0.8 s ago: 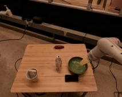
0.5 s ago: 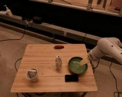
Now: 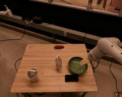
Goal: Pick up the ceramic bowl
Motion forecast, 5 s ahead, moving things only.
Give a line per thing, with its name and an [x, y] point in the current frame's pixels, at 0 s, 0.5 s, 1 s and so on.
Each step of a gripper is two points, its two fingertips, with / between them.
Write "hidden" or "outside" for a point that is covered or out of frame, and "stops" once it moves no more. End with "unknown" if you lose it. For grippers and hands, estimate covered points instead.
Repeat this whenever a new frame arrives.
robot's right gripper: [82, 65]/[91, 59] [82, 65]/[91, 59] [82, 65]/[91, 59] [82, 65]/[91, 59] [82, 65]/[91, 59] [89, 65]/[98, 59] [89, 63]/[97, 57] [88, 63]/[96, 59] [86, 62]/[94, 58] [84, 62]/[92, 57] [82, 63]/[89, 59]

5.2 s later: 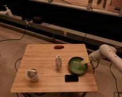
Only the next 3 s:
green ceramic bowl: [78, 66] [78, 66] [78, 66] [77, 66] [76, 67] [78, 66] [80, 65]
robot's right gripper: [82, 63]/[89, 59] [82, 64]/[89, 59] [81, 65]/[87, 60] [81, 65]/[84, 63] [82, 64]/[83, 64] [85, 62]/[85, 61] [87, 60]/[88, 59]

